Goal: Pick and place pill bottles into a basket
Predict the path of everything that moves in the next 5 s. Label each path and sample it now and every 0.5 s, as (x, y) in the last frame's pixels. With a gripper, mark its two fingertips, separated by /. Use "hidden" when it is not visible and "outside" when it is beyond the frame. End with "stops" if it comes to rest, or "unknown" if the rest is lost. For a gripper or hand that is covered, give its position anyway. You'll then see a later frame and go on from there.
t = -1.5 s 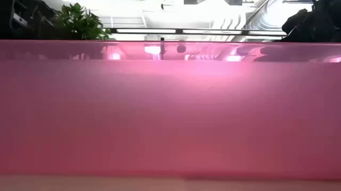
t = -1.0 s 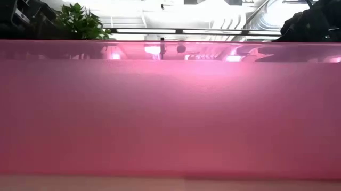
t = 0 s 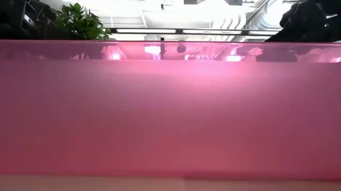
robot's left gripper: (88, 37)/(84, 32) (81, 25)/(78, 20) (74, 13)/(71, 8) stops
robot's right gripper: (258, 47)/(255, 58) (269, 43)/(265, 54) (270, 40)/(265, 51) (269, 53)/(264, 65) (268, 40)/(261, 50) (251, 41)/(246, 50) (244, 58)/(240, 66) (219, 60)/(218, 69) (205, 30)/(202, 49) (209, 58)/(206, 68) (216, 70)/(213, 77)

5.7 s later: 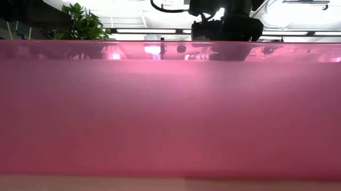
white pill bottle: hidden hidden hidden hidden hidden hidden hidden (192, 44) (197, 57) (205, 79) (210, 109)
robot's right gripper: (218, 87)/(214, 92) (215, 88)/(211, 93) (216, 98)/(212, 102) (215, 101)/(211, 104) (215, 105)/(212, 107) (216, 105)/(214, 107) (212, 92)/(210, 95) (195, 50)/(195, 58) outside/(197, 14) (204, 17)/(202, 35) (196, 83)/(199, 89)

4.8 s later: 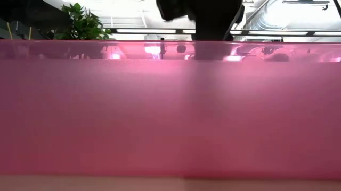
white pill bottle: (207, 100) (216, 124) (216, 127) stops
robot's right gripper: (196, 72)/(198, 80) (205, 92)/(208, 95) (206, 90)/(210, 96) (202, 74)/(205, 85) (177, 40)/(184, 55) outside/(160, 11) outside outside/(191, 16) (210, 50)/(214, 60) (210, 70)/(214, 78) (203, 75)/(206, 80)

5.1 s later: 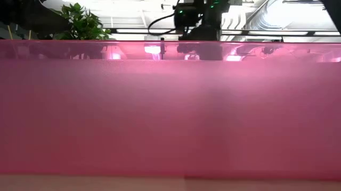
robot's right gripper: (202, 78)/(205, 83) (199, 86)/(203, 90) (195, 92)/(199, 95) (196, 96)/(201, 98) (197, 97)/(203, 99) (197, 105)/(203, 107) (199, 105)/(203, 106) (200, 105)/(203, 106) (202, 97)/(205, 99) (179, 41)/(182, 46) outside/(165, 2)

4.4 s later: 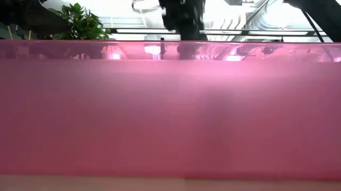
white pill bottle: hidden hidden hidden (155, 37) (174, 105) (193, 111) (211, 117) (220, 120) stops
robot's right gripper: (185, 55)/(188, 59) outside/(170, 11) outside (160, 11)/(167, 29) (176, 75)/(183, 84) (192, 77)/(197, 85) (211, 76)/(214, 84) (222, 73)/(223, 81) (218, 94)/(220, 101) (196, 64)/(202, 80) (147, 32)/(158, 55)

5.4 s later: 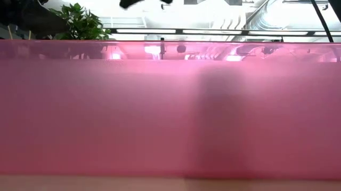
robot's left gripper: (69, 21)/(65, 14) (70, 21)/(65, 14) (70, 21)/(65, 14) (70, 21)/(65, 14) (70, 20)/(66, 13) (70, 21)/(66, 14) (72, 15)/(68, 8) stops
robot's right gripper: outside/(122, 5) outside outside/(146, 2) (163, 24)/(167, 31) (171, 49)/(174, 52) (160, 46)/(164, 51) (160, 45)/(165, 51) (161, 50)/(168, 59) (167, 76)/(175, 83) (166, 89)/(175, 96) (163, 95)/(172, 101)

